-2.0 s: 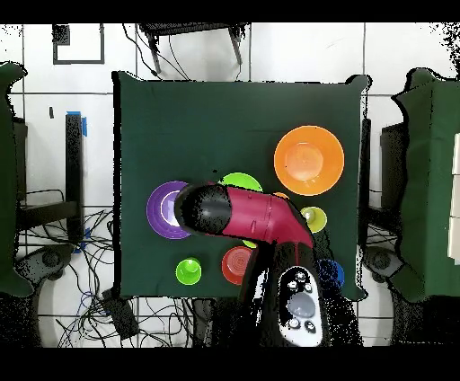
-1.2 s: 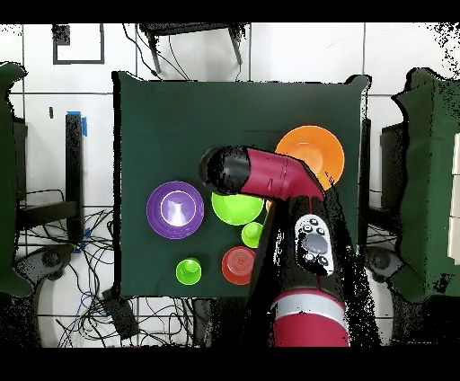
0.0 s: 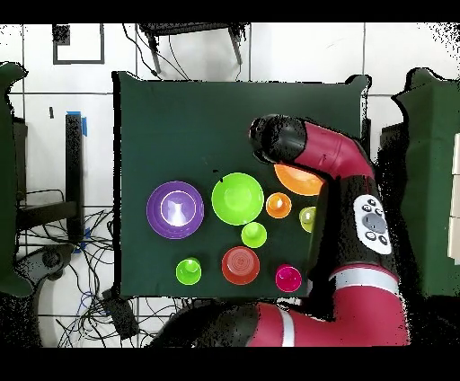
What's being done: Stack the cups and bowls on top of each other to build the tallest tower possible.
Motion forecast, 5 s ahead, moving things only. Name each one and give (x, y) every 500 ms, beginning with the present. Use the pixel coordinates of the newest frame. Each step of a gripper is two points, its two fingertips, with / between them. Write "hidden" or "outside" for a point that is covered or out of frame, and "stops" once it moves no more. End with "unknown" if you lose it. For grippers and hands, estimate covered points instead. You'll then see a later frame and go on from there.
gripper: (265, 128)/(279, 132) (289, 135)/(302, 139) (311, 145)/(324, 150) (315, 152)/(328, 156) (309, 151)/(322, 154) (303, 151)/(316, 153) (299, 148)/(313, 150) (306, 142)/(319, 143) (318, 142)/(331, 144) (328, 142)/(341, 144) (334, 140)/(348, 142)

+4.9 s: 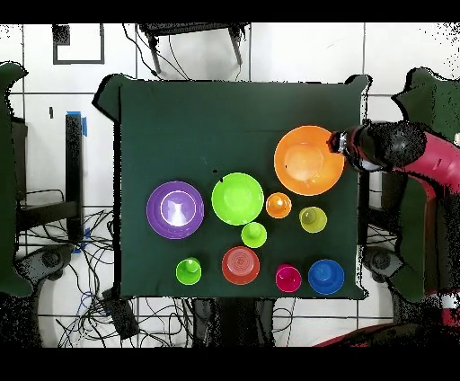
gripper: (333, 141)/(347, 142) (336, 142)/(349, 142) (335, 143)/(348, 144) (329, 144)/(342, 144) (327, 143)/(340, 143) (328, 144)/(341, 143) (328, 143)/(341, 143) (333, 141)/(347, 141) (336, 142)/(350, 142) (340, 146)/(354, 146) (341, 148)/(354, 148)

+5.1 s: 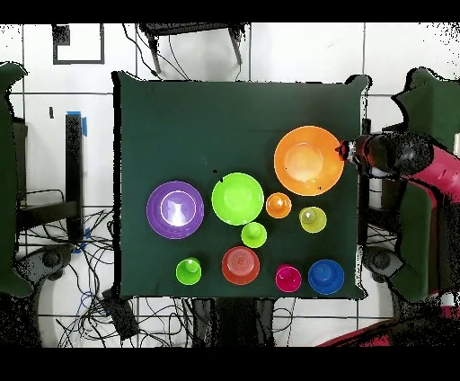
gripper: (340, 149)/(353, 149) (335, 153)/(347, 153) (334, 155)/(347, 155) (335, 155)/(348, 155) (339, 154)/(352, 154) (339, 154)/(352, 154) (340, 154)/(352, 154) (344, 152)/(357, 152) (353, 150)/(358, 150) (355, 150)/(355, 150) (348, 151)/(361, 151)

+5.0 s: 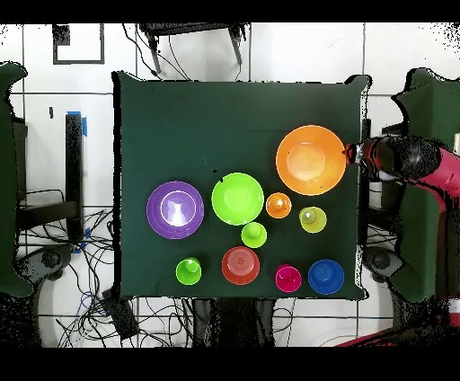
gripper: (349, 151)/(360, 151) (350, 150)/(364, 150) (349, 151)/(362, 151) (343, 154)/(357, 154) (340, 156)/(353, 156) (342, 157)/(348, 157) (345, 158)/(345, 158) (344, 159)/(345, 159) (337, 161)/(350, 160) stops

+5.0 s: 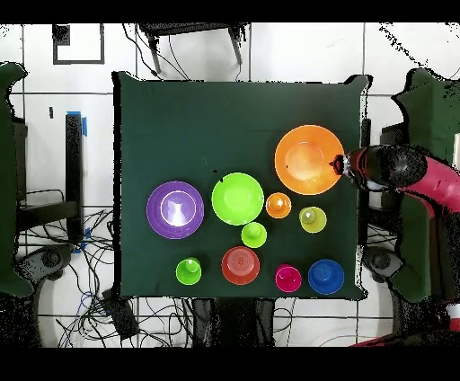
large orange bowl: (310, 160) (309, 160) (309, 160) (309, 160) (307, 158) (296, 153) (271, 148) (269, 142) (286, 132) (317, 127) (321, 116)
gripper: (336, 162)/(347, 162) (343, 162)/(343, 162) (342, 162)/(342, 162) (343, 163)/(343, 163) (345, 152)/(345, 152) (323, 135)/(323, 135) (298, 130)/(298, 130) (304, 125)/(304, 125) (322, 122)/(322, 122) (344, 115)/(344, 115) (341, 107)/(341, 107)

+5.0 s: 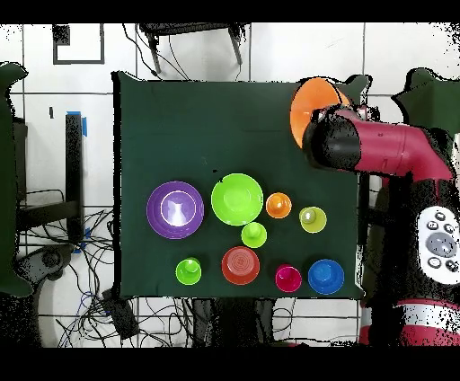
large orange bowl: (321, 116) (307, 113) (305, 117) (309, 127) (311, 131) (310, 131) (311, 130) (312, 129) (310, 124) (312, 115) (313, 109)
gripper: (344, 108)/(344, 108) (325, 106)/(325, 106) (321, 111)/(321, 111) (326, 124)/(326, 124) (328, 129)/(328, 129) (325, 127)/(325, 127) (326, 126)/(326, 126) (325, 125)/(325, 125) (324, 122)/(324, 122) (326, 111)/(326, 111) (329, 103)/(329, 103)

